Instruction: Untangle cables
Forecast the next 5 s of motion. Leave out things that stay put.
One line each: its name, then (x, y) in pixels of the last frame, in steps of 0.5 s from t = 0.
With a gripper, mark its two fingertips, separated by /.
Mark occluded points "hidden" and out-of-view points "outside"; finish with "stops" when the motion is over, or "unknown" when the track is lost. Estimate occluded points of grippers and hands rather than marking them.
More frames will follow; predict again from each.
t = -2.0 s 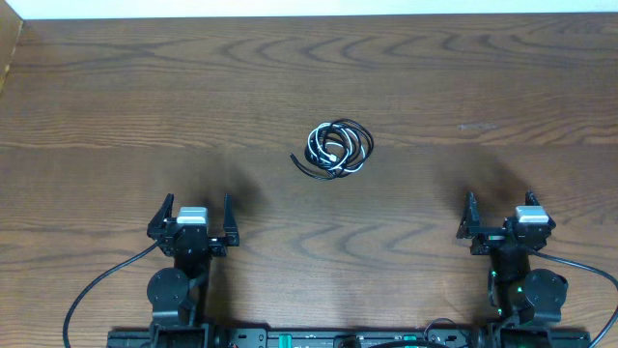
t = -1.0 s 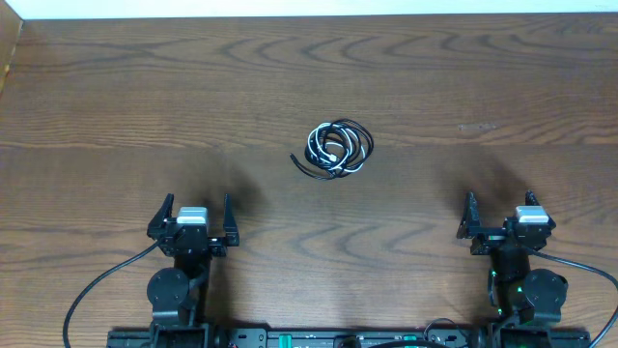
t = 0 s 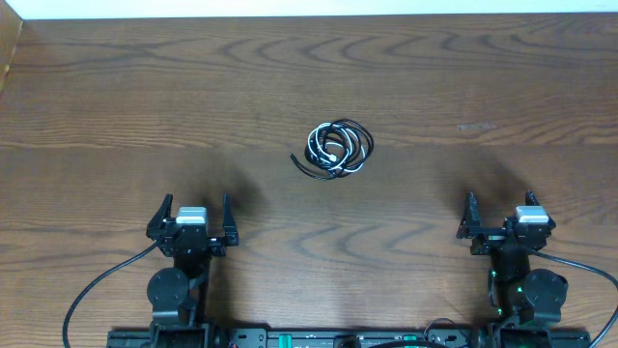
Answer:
white cable: (336, 148) (336, 148) (336, 148) (336, 148) (336, 148) (336, 148) (336, 148) (336, 148) (336, 148) (333, 147) (328, 133)
thin black cable: (333, 153) (333, 153) (333, 153) (333, 153) (333, 153) (333, 153) (333, 153) (333, 153) (333, 153) (332, 150) (330, 135)
tightly coiled black cable: (343, 146) (343, 146) (343, 146) (343, 146) (343, 146) (343, 146) (343, 146) (343, 146) (343, 146) (340, 144) (329, 132)
robot's left gripper: (172, 197)/(225, 198) (172, 197)/(225, 197) (178, 201)/(228, 198) (190, 163)/(240, 166) (229, 137)/(276, 144) (282, 114)/(324, 123) (299, 124)/(319, 124) (305, 140)/(324, 135) (315, 144)/(325, 142) (316, 146)/(317, 146) (325, 95)/(326, 94)
robot's right gripper: (469, 193)/(524, 193) (463, 194)/(517, 191) (455, 195)/(509, 185) (448, 191)/(500, 176) (436, 151)/(480, 137) (433, 108)/(474, 97) (435, 108)/(463, 102) (435, 111)/(462, 106) (435, 112)/(462, 107) (434, 115)/(463, 110) (425, 110)/(455, 104)

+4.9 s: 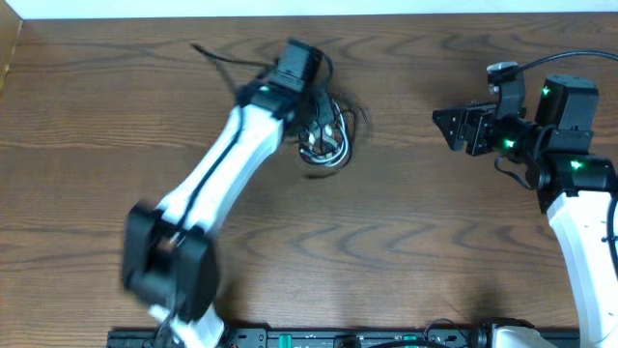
white cable: (325, 137) (336, 116) (367, 126) (365, 111) (360, 113) (346, 128) (334, 132) (302, 125) (242, 143) (233, 150) (237, 148)
thin black cable: (328, 138) (336, 124) (368, 140) (365, 132) (363, 134) (365, 137) (365, 138) (346, 142) (281, 160) (262, 168) (260, 167)
tightly coiled black cable: (328, 133) (330, 126) (369, 134) (366, 131) (364, 132) (365, 132) (365, 132) (346, 137) (283, 162) (264, 171) (265, 168)
robot's left gripper: (322, 108)/(323, 108) (351, 82)/(353, 81) (375, 70)/(377, 70) (366, 1)/(367, 1) (361, 3)/(362, 3) (298, 88)/(300, 87) (242, 116)/(244, 115) (196, 68)/(198, 67) (158, 73)/(161, 72) (164, 74)/(167, 73) (169, 72)/(172, 71)
robot's right gripper: (432, 113)/(461, 108) (399, 102)/(426, 94) (384, 106)/(409, 101) (382, 110)/(406, 107) (367, 113)/(384, 109) (368, 124)/(381, 123) (368, 129)/(379, 130) (346, 128)/(360, 128) (328, 126)/(341, 124) (291, 149)/(304, 148) (264, 177)/(273, 175)

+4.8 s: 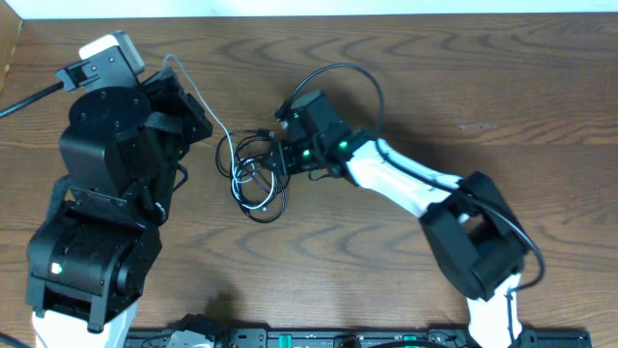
white cable: (230, 153) (251, 138) (303, 99) (322, 95) (365, 119) (361, 126) (349, 130) stops
thin black cable: (254, 172) (273, 157) (360, 123) (379, 120) (382, 117) (368, 121) (351, 126) (351, 126) (351, 127) (354, 127) (356, 130)
tightly coiled black cable: (257, 174) (280, 156) (364, 125) (380, 118) (382, 120) (368, 126) (353, 132) (353, 133) (353, 133) (356, 133) (359, 135)
robot's left gripper: (168, 73)/(170, 72) (176, 70)/(178, 69) (171, 51)/(174, 49) (128, 3)/(131, 2) (102, 0)/outside (228, 48)/(231, 48) (258, 79)/(260, 78) (259, 84)/(262, 84) stops
robot's right gripper: (262, 165)/(274, 163) (287, 157)/(287, 157) (388, 113)/(388, 113) (398, 128)/(398, 128) (399, 132)/(401, 133) (383, 123)/(398, 125) (350, 98)/(367, 95) (372, 114)/(380, 115) (370, 126)/(375, 127) (374, 139)/(383, 140) (378, 134)/(389, 135)

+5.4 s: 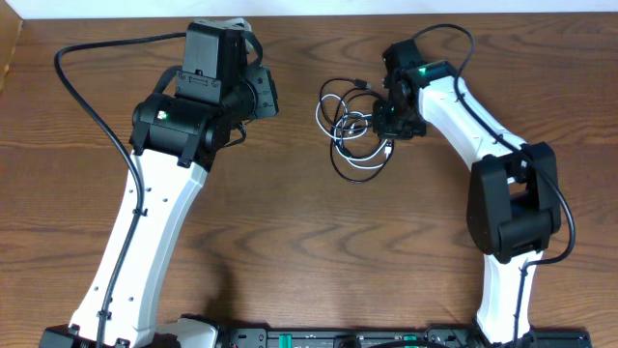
white cable: (352, 132) (353, 136) (357, 136) (358, 137) (358, 137) (358, 138) (360, 138) (369, 137) (375, 136) stops
thin black cable: (356, 130) (356, 132) (360, 133) (362, 133) (362, 133) (362, 133) (364, 134) (372, 139) (377, 141) stops
tightly coiled black cable: (359, 135) (360, 138) (364, 137) (366, 136) (366, 136) (366, 137) (368, 138) (376, 140) (381, 141) stops
robot's left gripper: (259, 84)/(262, 84) (259, 84)/(262, 84) (258, 83)/(263, 82) (258, 83)/(263, 82) (257, 83)/(264, 82) (257, 83)/(264, 82) (257, 84)/(264, 83) (263, 87)/(270, 86) (285, 86)/(304, 86) (292, 98)/(319, 99) (320, 124)/(341, 122)
robot's right gripper: (380, 133)/(388, 134) (380, 144)/(380, 144) (385, 141)/(385, 141) (384, 137)/(386, 137) (384, 137)/(389, 137) (386, 141)/(388, 141) (386, 141)/(386, 141) (389, 96)/(389, 96) (399, 73)/(399, 73) (396, 86)/(420, 88) (418, 91)/(441, 96)

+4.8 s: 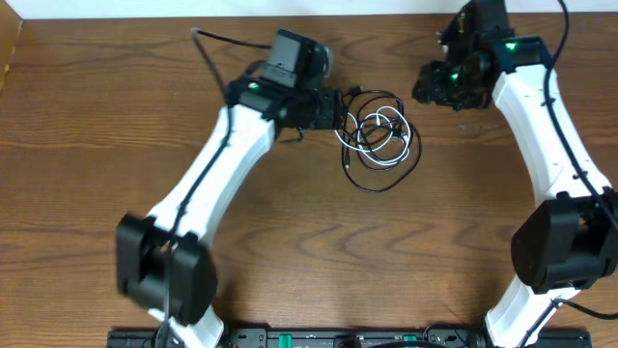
white cable: (376, 135) (377, 135) (378, 135) (380, 136) (373, 133) (334, 127) (303, 126) (309, 128) (316, 130) stops
thin black cable: (377, 141) (377, 141) (377, 141) (379, 142) (374, 139) (336, 143) (300, 156) (306, 160) (312, 164) stops
tightly coiled black cable: (381, 138) (381, 138) (382, 138) (384, 139) (378, 133) (343, 133) (312, 151) (322, 158) (332, 164) stops
robot's left gripper: (321, 111)/(345, 112) (326, 132)/(344, 130) (330, 135)/(342, 133) (332, 133)/(340, 131) (338, 130)/(340, 130) (335, 57)/(337, 56) (334, 7)/(336, 7) outside outside outside outside
robot's right gripper: (415, 92)/(438, 96) (418, 91)/(440, 94) (418, 91)/(440, 95) (418, 91)/(441, 95) (417, 92)/(442, 96) (400, 90)/(426, 92) (382, 90)/(407, 89) (368, 100)/(390, 95) (342, 125)/(361, 117) (333, 128)/(340, 121) (324, 150)/(330, 135)

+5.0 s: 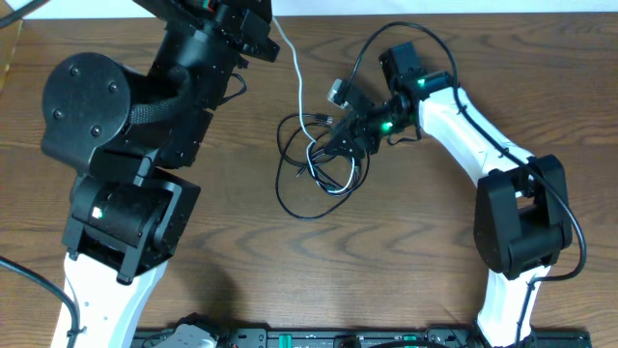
white cable: (317, 130) (315, 130) (329, 114) (377, 93) (406, 97) (461, 82) (555, 85) (597, 58) (604, 88) (607, 108) (594, 97)
thin black cable: (315, 165) (315, 165) (316, 163) (328, 136) (330, 142) stops
tightly coiled black cable: (336, 167) (336, 167) (338, 161) (360, 130) (367, 137) stops
robot's left gripper: outside outside outside outside (265, 12)/(269, 11) (256, 53)/(316, 46) (254, 55)/(314, 48) (254, 55)/(314, 48) (256, 59)/(315, 53) stops
robot's right gripper: (324, 150)/(330, 135) (297, 144)/(298, 133) (318, 112)/(318, 112) (368, 34)/(368, 34) (424, 24)/(424, 24) (483, 32)/(483, 32) outside outside outside (599, 110)/outside outside

